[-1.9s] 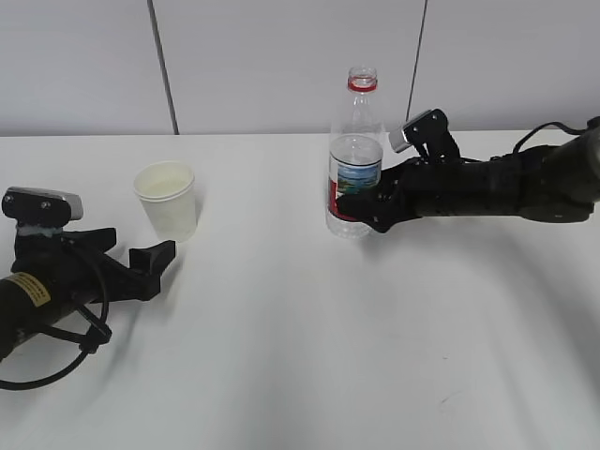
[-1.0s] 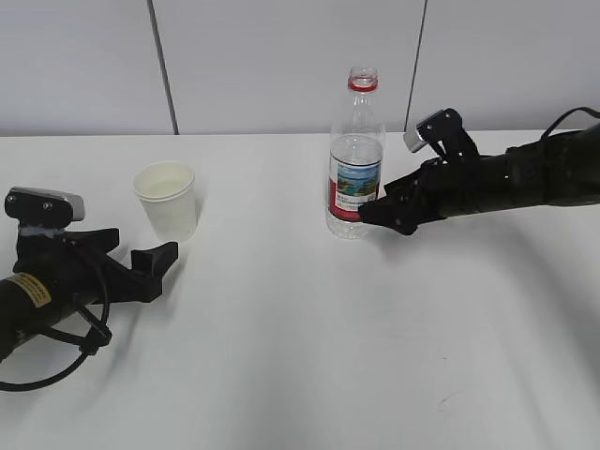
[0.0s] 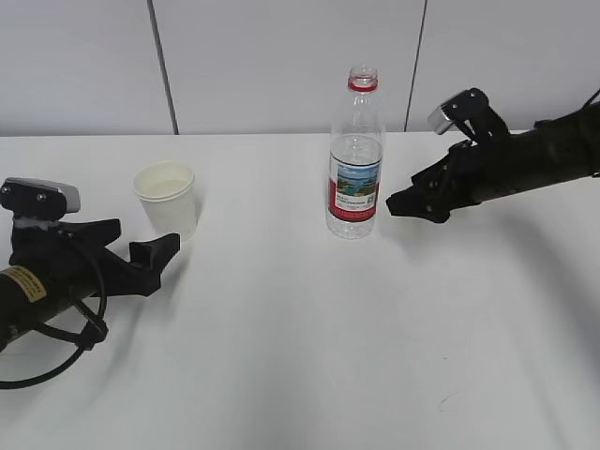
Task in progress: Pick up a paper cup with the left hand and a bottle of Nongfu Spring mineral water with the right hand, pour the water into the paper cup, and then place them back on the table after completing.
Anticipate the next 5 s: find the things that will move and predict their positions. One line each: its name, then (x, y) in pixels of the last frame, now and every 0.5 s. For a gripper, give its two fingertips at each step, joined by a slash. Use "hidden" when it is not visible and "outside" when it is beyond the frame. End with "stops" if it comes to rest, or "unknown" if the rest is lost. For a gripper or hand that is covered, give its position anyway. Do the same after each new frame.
robot's left gripper: (130, 231)/(170, 239) (120, 212)/(162, 221) (83, 194)/(129, 195) (50, 188)/(100, 184) (12, 151)/(65, 144) outside/(30, 149) outside/(33, 162) outside outside stops
robot's right gripper: (395, 206)/(415, 188) (406, 173)/(431, 159) (428, 127)/(459, 113) (453, 105)/(488, 90) (457, 103)/(494, 89) (467, 97)/(507, 86) (468, 95)/(508, 87) (468, 94)/(508, 88) (468, 93)/(508, 86) (475, 52)/(516, 47) (497, 80)/(542, 74)

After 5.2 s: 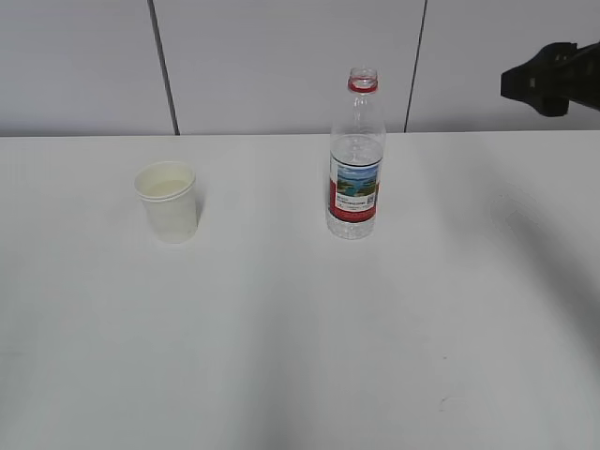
robot's right gripper: (509, 87)/(556, 81) (543, 105)/(595, 97) (577, 147)/outside (575, 182)/outside outside outside outside stops

